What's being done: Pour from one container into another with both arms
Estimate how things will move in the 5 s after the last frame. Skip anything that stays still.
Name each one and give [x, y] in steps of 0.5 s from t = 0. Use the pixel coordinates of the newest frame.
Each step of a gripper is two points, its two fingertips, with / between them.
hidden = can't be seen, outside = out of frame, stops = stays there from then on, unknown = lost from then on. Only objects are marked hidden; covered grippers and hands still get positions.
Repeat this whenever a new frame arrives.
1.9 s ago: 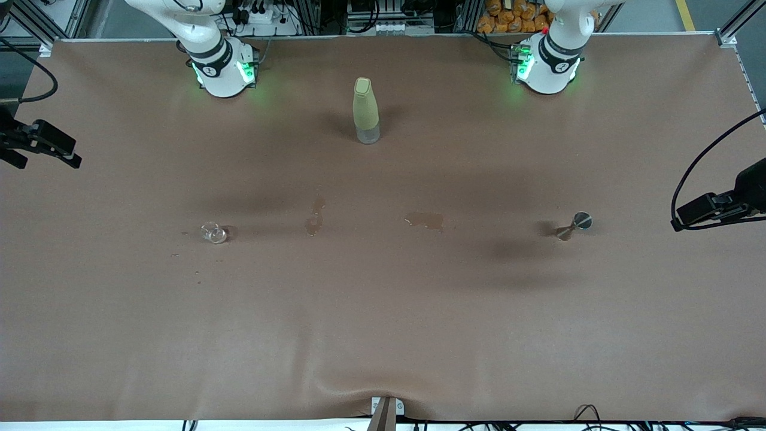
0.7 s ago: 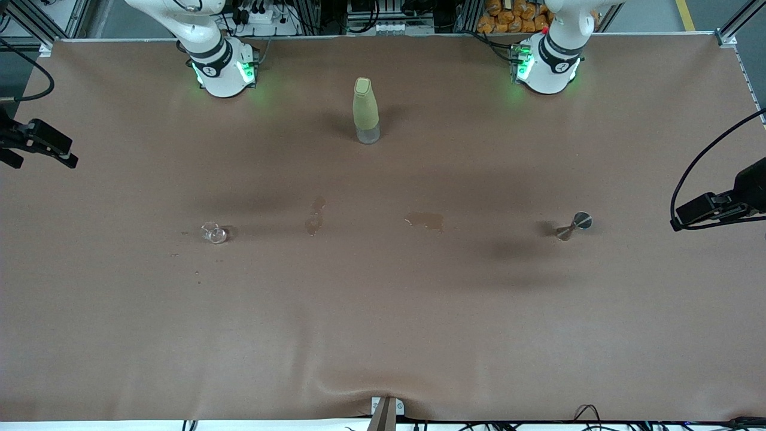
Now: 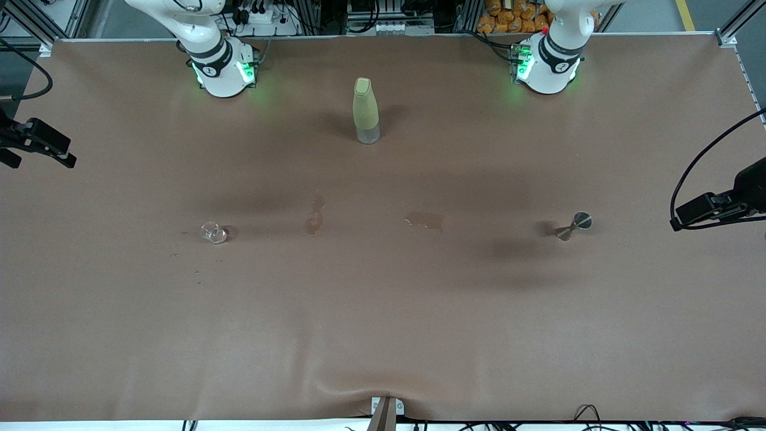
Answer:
robot's right gripper: [21, 164]/[73, 164] [15, 164]/[67, 162] [7, 161]/[60, 158] [4, 161]/[58, 157] [2, 160]/[55, 156] outside/[53, 154] outside/[20, 139] outside outside/[19, 148] [33, 206]/[53, 169] [74, 216]/[90, 182]

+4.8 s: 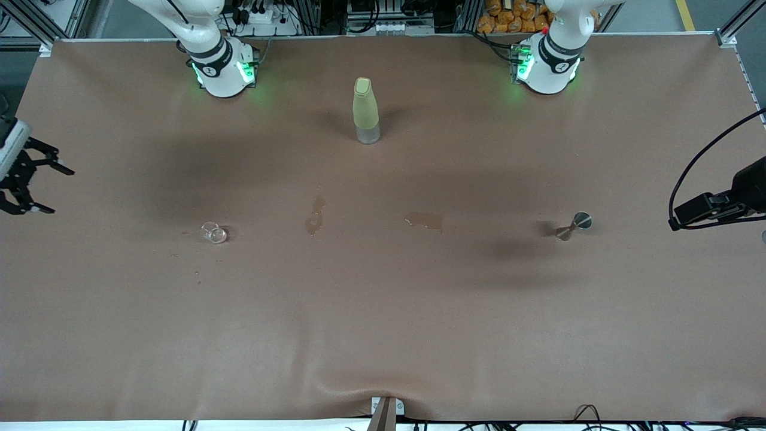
robot's left gripper: [674, 226]/[717, 220] [673, 226]/[716, 220] [673, 226]/[716, 220] [673, 226]/[716, 220] [674, 226]/[716, 220] [674, 226]/[716, 220] [675, 226]/[718, 220] [676, 226]/[718, 220] [677, 226]/[720, 219] [649, 231]/[684, 227] [635, 232]/[671, 243]
robot's right gripper: [53, 211]/[71, 175] [92, 224]/[106, 191] [135, 234]/[146, 204] [164, 237]/[174, 208] [184, 235]/[193, 207] [187, 242]/[199, 214] [193, 245]/[205, 217] [206, 247]/[217, 219] [217, 250]/[228, 222] stops

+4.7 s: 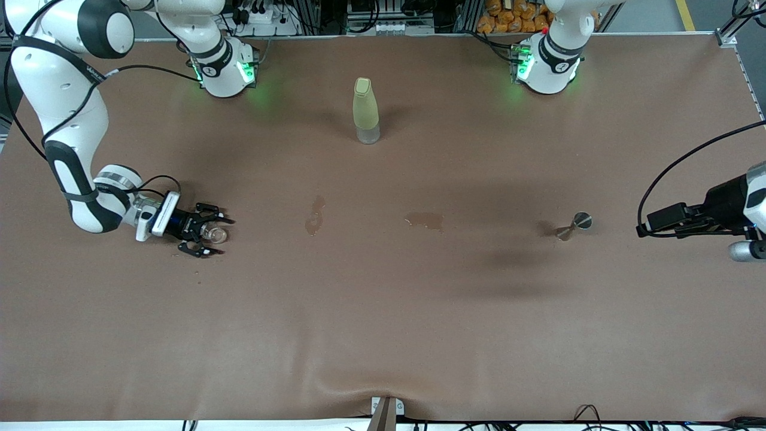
small clear glass cup: [214, 233] [214, 233] [214, 233] [213, 232] [210, 232] [201, 230] [191, 216] [191, 205] [191, 193] [191, 183] [199, 183]
robot's left gripper: [640, 233]/[675, 234] [641, 231]/[676, 246] [643, 227]/[670, 253] [632, 219]/[650, 253] [615, 210]/[625, 245] [607, 202]/[612, 236] [595, 203]/[598, 236] [587, 204]/[590, 236] [579, 210]/[582, 235] [574, 215]/[577, 240] [571, 217]/[574, 241]
robot's right gripper: [220, 252]/[231, 224] [222, 251]/[231, 225] [228, 245]/[232, 236] [229, 244]/[231, 239] [231, 243]/[233, 239] [224, 241]/[226, 236] [218, 224]/[219, 218] [201, 205]/[202, 199] [201, 196]/[202, 190] [226, 189]/[226, 182] [234, 187]/[234, 181]

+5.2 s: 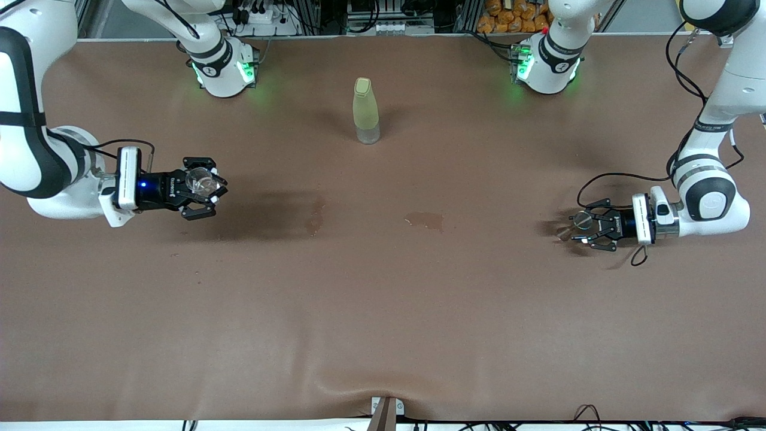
small clear glass cup: [202, 183] [201, 183] [202, 183] [211, 181] [237, 177] [263, 176] [283, 176] [303, 176] [321, 176] [330, 178] [334, 178]
steel jigger: [574, 225] [573, 228] [559, 239] [510, 252] [449, 257] [401, 247] [375, 239] [349, 231] [334, 226] stops
robot's left gripper: [570, 219]/[572, 239] [567, 225]/[568, 236] [554, 238]/[554, 246] [505, 254]/[505, 262] [443, 263]/[444, 271] [390, 248]/[391, 256] [356, 239]/[357, 246] [338, 234]/[338, 241] stops
robot's right gripper: [235, 187]/[235, 181] [234, 188]/[234, 182] [234, 188]/[233, 182] [239, 187]/[239, 180] [268, 179]/[267, 173] [296, 177]/[295, 171] [321, 177]/[320, 171] [337, 177]/[337, 172] [349, 180]/[349, 175] [358, 182]/[357, 176] [362, 181]/[362, 175]

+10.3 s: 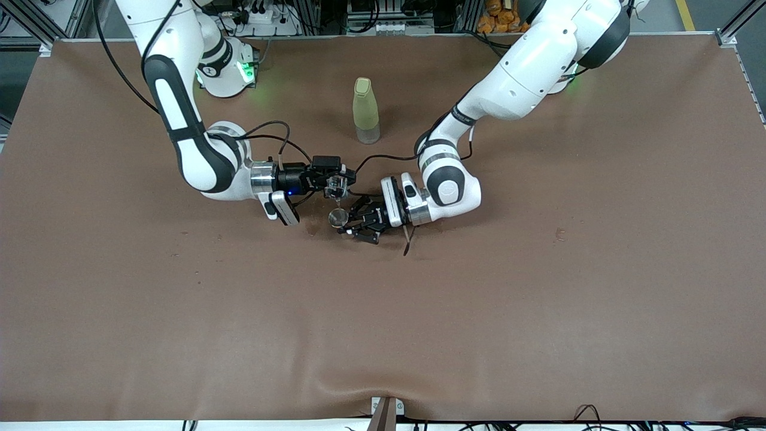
small clear glass cup: [336, 187] [336, 187] [336, 188] [336, 189] [336, 189] [334, 190] [330, 191] [309, 192] [254, 191] [212, 188] [195, 187]
steel jigger: [339, 220] [339, 221] [342, 221] [341, 219] [340, 218] [340, 218] [345, 221] [367, 224] [417, 221] [489, 213] [539, 206]
robot's left gripper: [336, 225]/[337, 232] [336, 223]/[337, 231] [338, 223]/[340, 230] [337, 222]/[338, 229] [337, 221]/[338, 228] [337, 221]/[338, 228] [337, 221]/[338, 228] [359, 231]/[361, 238] [410, 224]/[412, 231] [482, 218]/[484, 225] [551, 207]/[553, 214]
robot's right gripper: [364, 177]/[363, 174] [364, 177]/[363, 174] [364, 177]/[363, 174] [363, 177]/[362, 175] [363, 177]/[362, 175] [361, 177]/[360, 175] [359, 178]/[358, 177] [343, 183]/[342, 181] [286, 186]/[285, 181] [236, 187]/[235, 181] [216, 195]/[217, 189]

